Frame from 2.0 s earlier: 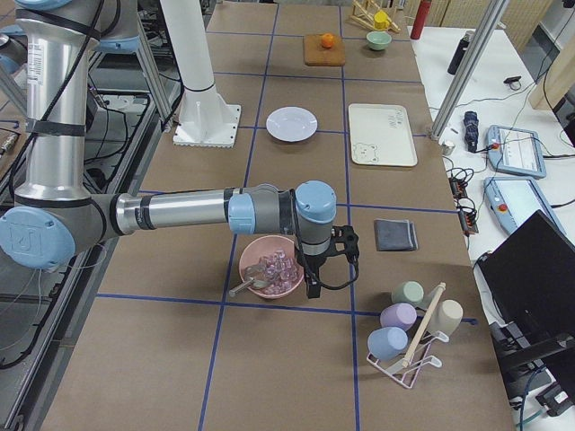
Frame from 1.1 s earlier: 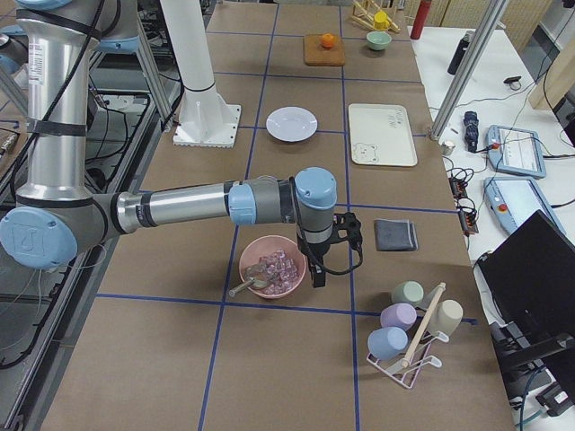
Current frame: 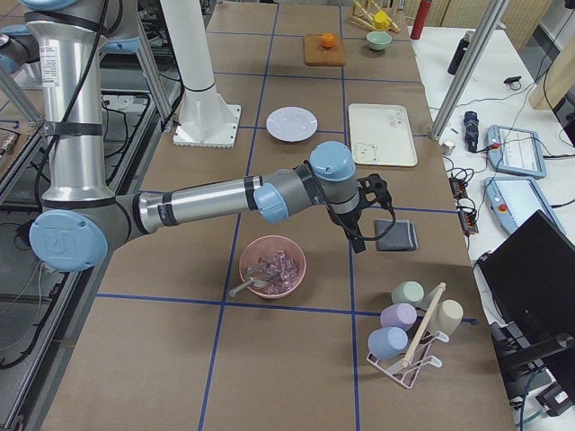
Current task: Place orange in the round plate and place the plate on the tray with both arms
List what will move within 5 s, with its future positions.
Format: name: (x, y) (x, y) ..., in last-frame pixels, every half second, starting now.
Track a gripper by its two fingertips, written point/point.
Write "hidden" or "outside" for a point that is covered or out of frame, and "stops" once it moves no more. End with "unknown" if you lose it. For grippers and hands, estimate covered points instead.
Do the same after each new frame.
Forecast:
orange fruit: (328, 40) (328, 40) (328, 40) (328, 40) (328, 40) (329, 40) (324, 58) (319, 79) hidden hidden hidden
robot's left gripper: outside (336, 13)/(331, 19) (331, 30)/(327, 38) (329, 37)/(325, 45) (330, 40)/(326, 47) (333, 39)/(329, 45) (334, 48)/(333, 54) (322, 76)/(322, 84) (302, 107)/(303, 116) (293, 123)/(294, 133) (295, 120)/(296, 130)
robot's right gripper: (345, 220)/(358, 247) (347, 190)/(352, 215) (342, 184)/(345, 208) (341, 185)/(344, 208) (341, 185)/(344, 208) (340, 184)/(343, 207) (340, 169)/(341, 192) (343, 152)/(340, 174) (341, 138)/(336, 159) (338, 134)/(334, 155) (338, 134)/(333, 155)

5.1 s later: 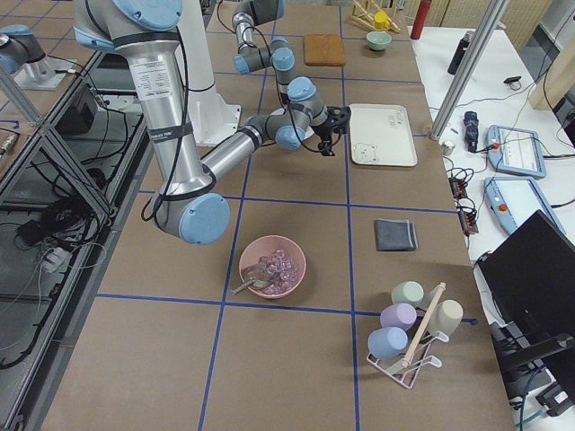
robot's left gripper: (295, 119)/(296, 128) (294, 115)/(295, 127) (295, 109)/(296, 121) (315, 77)/(315, 89) (340, 39)/(336, 51) (346, 4)/(342, 14) outside outside outside stops
robot's right gripper: (338, 134)/(333, 155) (337, 135)/(333, 155) (337, 134)/(332, 155) (334, 126)/(324, 146) (323, 119)/(310, 137) (310, 117)/(296, 134) (289, 119)/(277, 137) (275, 128)/(265, 143) (274, 131)/(267, 141) (279, 131)/(273, 140) (282, 132)/(276, 140)

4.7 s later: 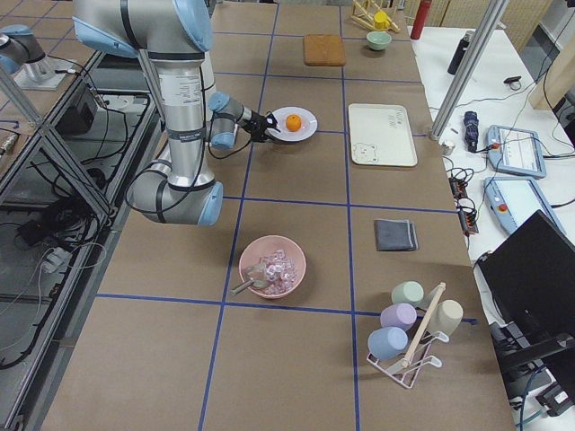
orange fruit: (293, 123) (297, 122) (302, 120) (310, 112) (319, 105) (343, 97) (371, 111) (394, 124) stops
white round plate: (292, 124) (294, 123) (297, 120) (304, 111) (311, 102) (336, 96) (364, 109) (387, 122) (385, 124) stops
robot's right gripper: (280, 132)/(274, 140) (283, 132)/(278, 139) (284, 132)/(282, 136) (290, 120)/(289, 121) (298, 108)/(297, 109) (321, 100)/(320, 101) (355, 113)/(354, 114) (374, 124)/(373, 125) (371, 126)/(370, 127) (361, 120)/(354, 130) (365, 125)/(356, 142)

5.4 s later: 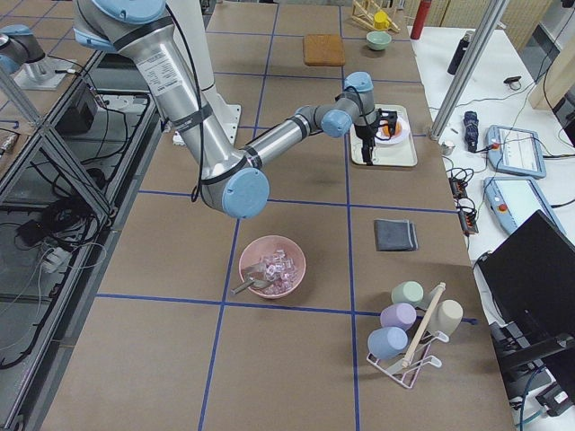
robot's right gripper: (372, 149)/(370, 166) (382, 200)/(389, 223) (356, 247)/(366, 276) (322, 269)/(329, 301) (322, 276)/(330, 308) (329, 280)/(336, 312) (328, 278)/(333, 310) stops

